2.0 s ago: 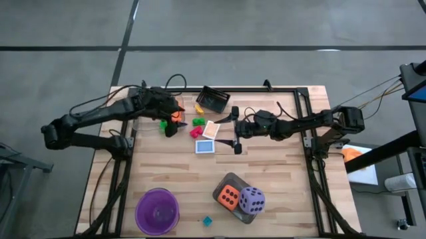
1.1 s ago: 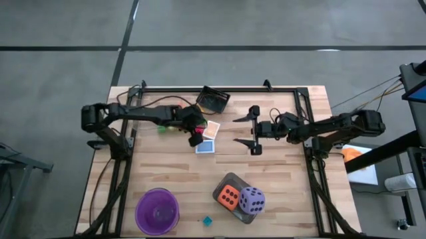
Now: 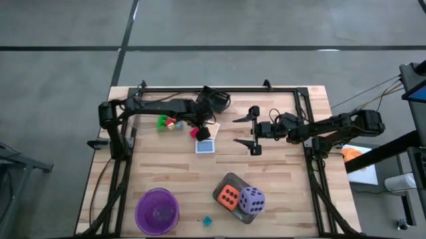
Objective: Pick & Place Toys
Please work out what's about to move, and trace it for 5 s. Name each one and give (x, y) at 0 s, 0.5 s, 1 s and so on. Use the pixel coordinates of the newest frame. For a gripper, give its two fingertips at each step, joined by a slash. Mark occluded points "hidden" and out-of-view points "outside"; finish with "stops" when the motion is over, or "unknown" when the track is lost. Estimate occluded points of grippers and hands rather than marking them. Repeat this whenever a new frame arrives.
pink toy block: (196, 132) (196, 132) (196, 132) hidden hidden (198, 117) (173, 108) (169, 110) (176, 119) stops
robot's left gripper: (200, 119)/(206, 131) (198, 123)/(203, 134) (197, 127)/(200, 135) (198, 131)/(198, 131) (199, 131)/(199, 131) (203, 122)/(203, 122) (174, 108)/(174, 108) (171, 111)/(171, 112) (171, 106)/(177, 114) (191, 112)/(195, 123) (200, 115)/(204, 126)

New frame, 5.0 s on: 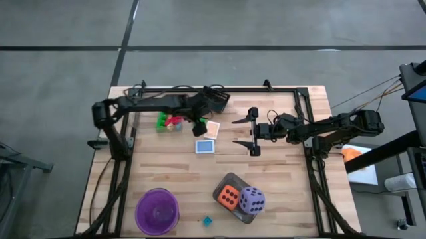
short green toy block: (198, 121) (198, 121) (198, 121) (198, 121) (188, 117) (177, 112) (168, 108) (167, 110) (165, 112) (170, 113) (176, 113)
robot's left gripper: (200, 115)/(204, 126) (197, 114)/(202, 125) (196, 119)/(199, 128) (197, 122)/(198, 126) (202, 114)/(203, 118) (184, 114)/(186, 118) (166, 109)/(169, 112) (160, 109)/(171, 117) (160, 113)/(171, 121) (171, 117)/(180, 127) (176, 119)/(184, 128)

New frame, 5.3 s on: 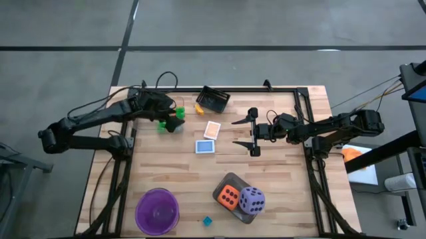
short green toy block: (180, 113) (179, 116) (179, 120) (178, 121) (178, 121) (178, 121) (178, 121) hidden hidden hidden (178, 121)
robot's left gripper: (176, 112)/(184, 122) (180, 110)/(188, 120) (193, 108)/(197, 121) (179, 117)/(181, 127) (172, 116)/(173, 125) (172, 117)/(173, 126) (172, 116)/(173, 125) (172, 118)/(173, 127) (190, 128)/(190, 137) (201, 124)/(202, 137) (205, 114)/(205, 128)
robot's right gripper: (232, 141)/(232, 124) (232, 141)/(232, 124) (231, 139)/(231, 122) (213, 133)/(214, 118) (193, 123)/(197, 111) (193, 120)/(199, 110) (195, 123)/(202, 113) (187, 125)/(188, 116) (219, 131)/(219, 123) (234, 133)/(235, 126) (236, 135)/(236, 128)

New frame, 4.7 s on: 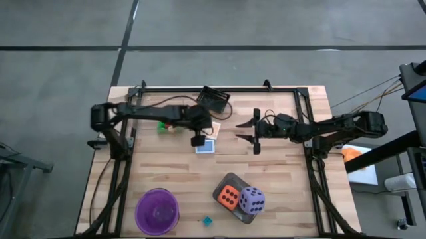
pink toy block: (170, 121) (170, 121) (170, 121) (170, 121) (170, 122) (170, 122) (169, 123) (168, 125) (167, 126) stops
short green toy block: hidden (178, 121) (178, 121) (178, 121) (178, 121) (178, 121) (178, 122) (175, 126) (175, 127) (175, 129) (174, 131)
yellow toy block: hidden hidden hidden hidden hidden (200, 110) (200, 111) (200, 115) (202, 115) (204, 117) (205, 118)
clear plastic container with toys: (171, 116) (171, 116) (171, 116) (171, 116) (171, 116) (171, 116) (170, 117) (169, 119) (169, 120) stops
robot's left gripper: (205, 120)/(206, 136) (202, 111)/(204, 124) (201, 112)/(203, 124) (201, 114)/(202, 126) (199, 111)/(201, 123) (195, 106)/(199, 118) (196, 108)/(201, 118) (196, 115)/(200, 126) (196, 115)/(200, 122) (198, 123)/(198, 123) (200, 119)/(202, 124)

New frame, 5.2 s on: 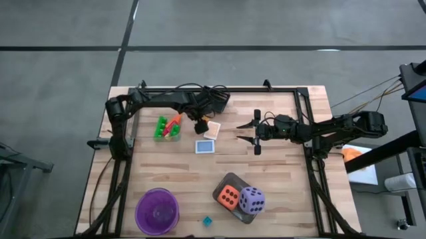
yellow toy block: (206, 118) (206, 118) (206, 118) (202, 118) (187, 120) (169, 121) (168, 119) (170, 117) stops
robot's left gripper: (200, 115)/(204, 124) (200, 119)/(203, 126) (196, 121)/(198, 125) (210, 119)/(211, 124) (185, 120)/(186, 125) (166, 121)/(168, 125) (162, 120)/(168, 126) (176, 114)/(181, 125) (177, 111)/(181, 124) (163, 104)/(166, 117) (158, 105)/(162, 118)
robot's right gripper: (236, 136)/(237, 128) (236, 136)/(237, 129) (237, 136)/(237, 129) (236, 137)/(236, 130) (229, 141)/(228, 134) (223, 141)/(222, 134) (223, 142)/(222, 135) (218, 141)/(218, 134) (213, 147)/(211, 132) (206, 149)/(205, 135) (202, 153)/(201, 139)

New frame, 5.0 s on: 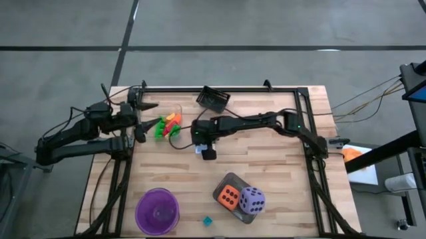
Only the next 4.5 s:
blue card deck: (205, 147) (205, 147) (200, 150) (194, 152) (184, 157) (172, 157) (158, 155) (154, 154) stops
robot's left gripper: (158, 105)/(162, 118) (159, 105)/(162, 118) (159, 105)/(162, 118) (159, 105)/(162, 119) (159, 106)/(162, 119) (159, 106)/(162, 119) (160, 106)/(163, 119) (181, 124)/(181, 137) (193, 174)/(188, 188) (207, 202)/(199, 215)
robot's right gripper: (202, 152)/(201, 139) (205, 155)/(203, 141) (204, 154)/(202, 143) (193, 158)/(191, 147) (182, 166)/(178, 154) (190, 156)/(189, 149) (200, 147)/(200, 145) (202, 150)/(201, 138) (224, 147)/(223, 134) (225, 147)/(224, 134)

